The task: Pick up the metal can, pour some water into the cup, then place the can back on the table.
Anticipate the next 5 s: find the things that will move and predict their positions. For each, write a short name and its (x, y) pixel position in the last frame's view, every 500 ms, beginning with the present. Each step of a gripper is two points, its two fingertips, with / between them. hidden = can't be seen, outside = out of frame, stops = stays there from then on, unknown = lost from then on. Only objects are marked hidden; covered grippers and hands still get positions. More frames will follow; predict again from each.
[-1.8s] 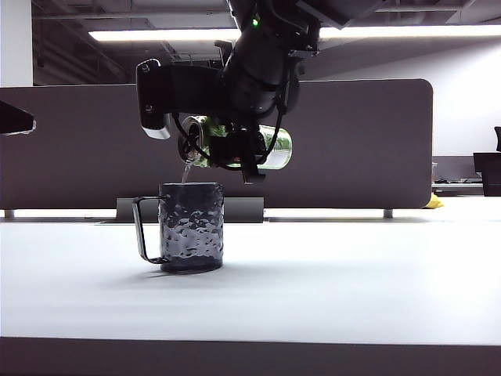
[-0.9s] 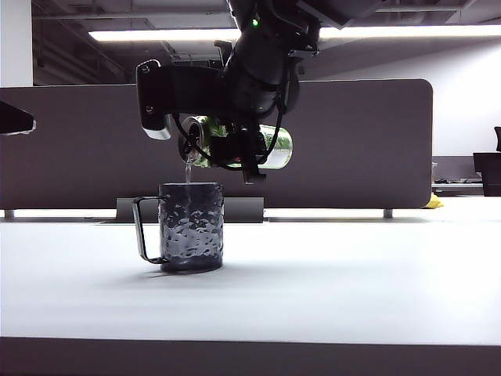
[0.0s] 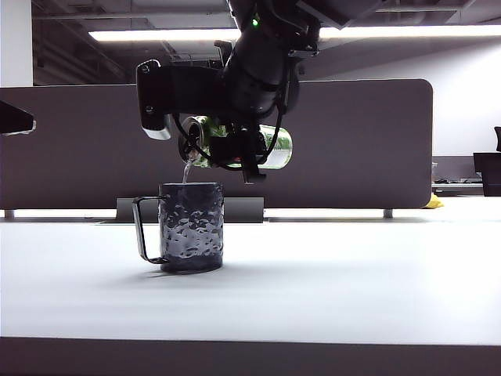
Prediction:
green metal can: (236, 144) (236, 144) (237, 143) (237, 143) (237, 143) (240, 150) (243, 156) (245, 162) (244, 165) (254, 158) (271, 155)
robot's right gripper: (212, 166)/(207, 136) (214, 166)/(208, 136) (215, 166)/(209, 136) (215, 166)/(209, 136) (215, 166)/(209, 136) (214, 166)/(211, 136) (214, 164)/(220, 136) (209, 168)/(224, 146) (205, 164)/(224, 146) (222, 136)/(246, 126) (236, 134)/(258, 132)

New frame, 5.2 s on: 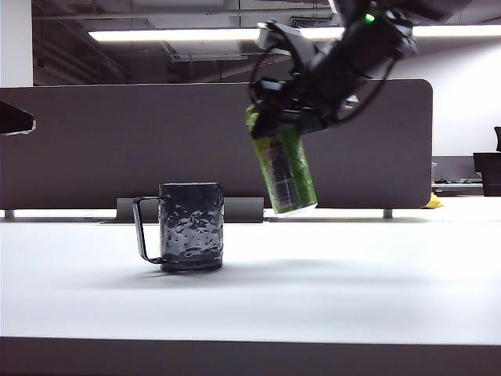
green metal can: (282, 158) (302, 165) (317, 183) (317, 202) stops
robot's left gripper: (23, 120)/(23, 120) (23, 120)/(23, 120) (23, 120)/(23, 120) (23, 120)/(23, 120) (23, 120)/(23, 120) (23, 120)/(23, 120) (23, 120)/(23, 120) (22, 121)/(22, 121) outside outside outside
robot's right gripper: (251, 137)/(273, 138) (273, 137)/(294, 142) (295, 155)/(317, 162) (293, 172)/(315, 177) (293, 172)/(315, 177) (290, 170)/(317, 174) (284, 166)/(321, 173) (280, 138)/(322, 150) (310, 11)/(354, 35) outside outside

